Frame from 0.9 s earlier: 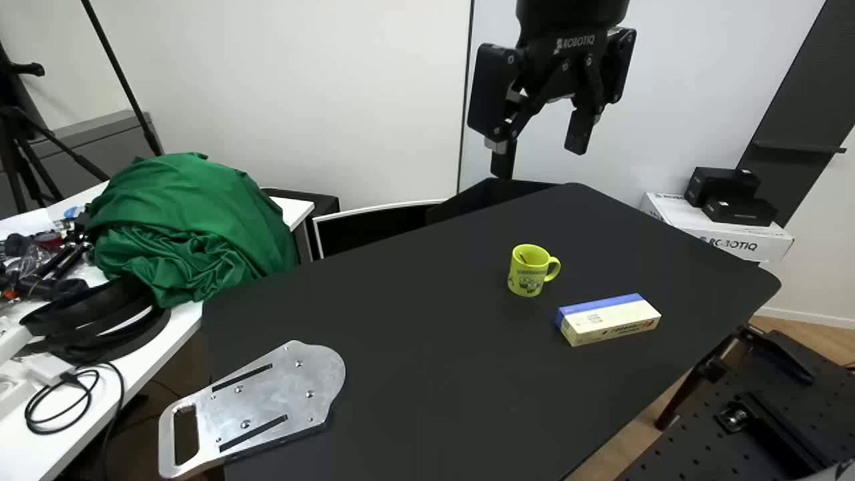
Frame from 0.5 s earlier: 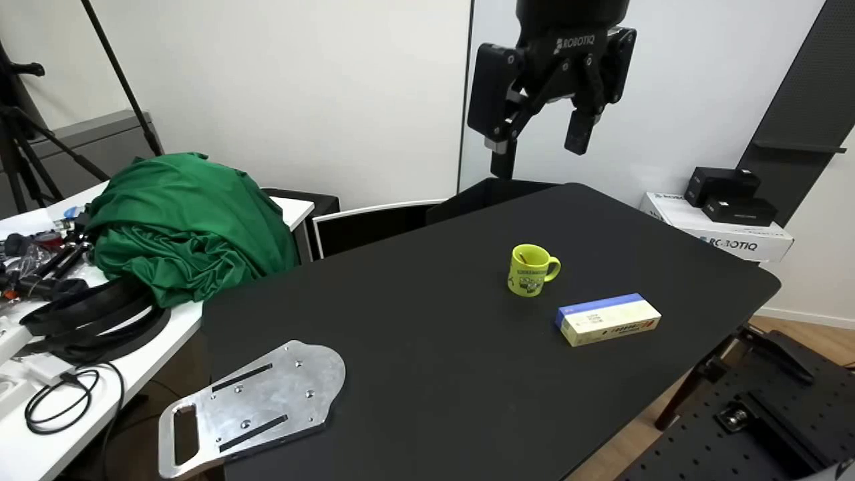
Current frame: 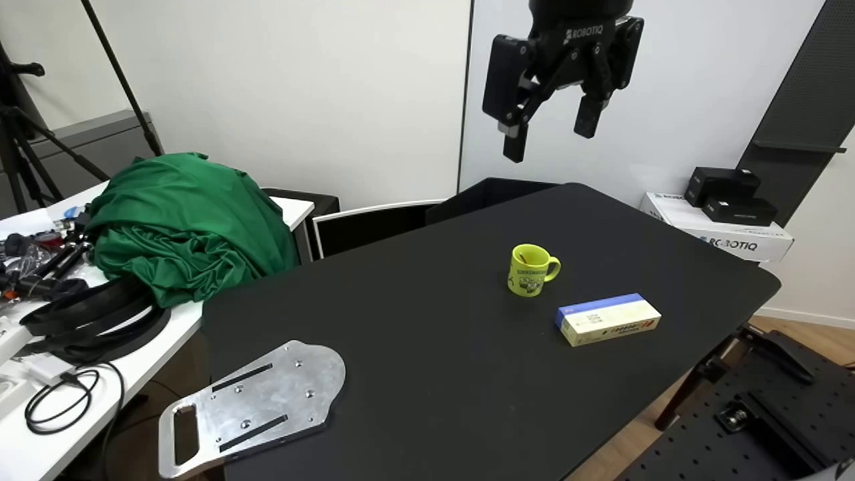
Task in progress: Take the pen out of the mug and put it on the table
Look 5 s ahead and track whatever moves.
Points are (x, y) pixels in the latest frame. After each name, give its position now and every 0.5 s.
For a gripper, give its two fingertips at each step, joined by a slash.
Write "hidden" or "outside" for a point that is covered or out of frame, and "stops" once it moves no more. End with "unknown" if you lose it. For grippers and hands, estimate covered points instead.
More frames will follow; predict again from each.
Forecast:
gripper: (579, 134)/(515, 156) (590, 101)/(534, 116) (569, 108)/(520, 117) (545, 131)/(497, 133) (514, 167)/(471, 159) (518, 196)/(476, 184) (540, 227)/(499, 215) (561, 258)/(519, 244) (567, 263)/(526, 248) (564, 262)/(524, 248) (544, 259)/(506, 242)

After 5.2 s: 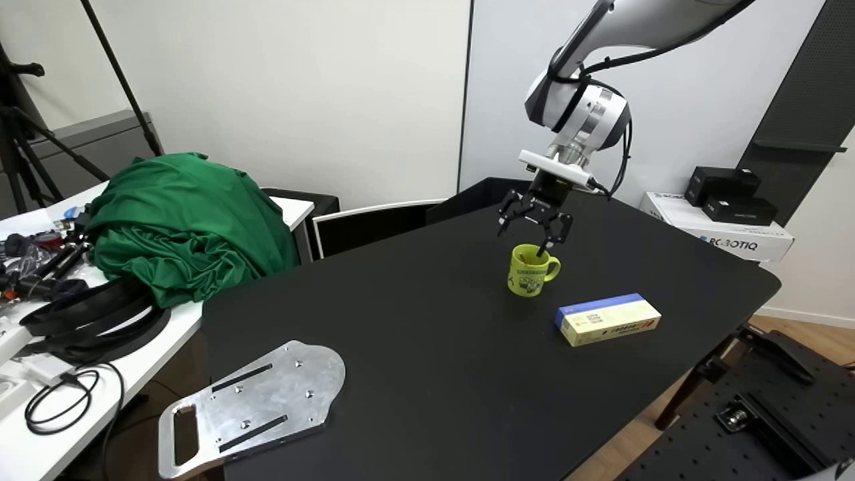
thin orange pen: (528, 267) (528, 267) (528, 267) (527, 267) (527, 267) (520, 263) (509, 257) (498, 250) (490, 273) (482, 297) (473, 308)
lime green mug: (532, 270) (532, 270) (532, 270) (532, 270) (532, 270) (527, 269) (518, 268) (510, 267) stops
gripper: (539, 257)/(503, 239) (527, 252)/(498, 233) (529, 258)/(501, 240) (530, 262)/(505, 246) (520, 264)/(509, 258) (509, 262)/(506, 261) (498, 253)/(494, 251) (487, 240)/(483, 238) (485, 259)/(481, 258) (487, 307)/(482, 307) (473, 324)/(469, 323)

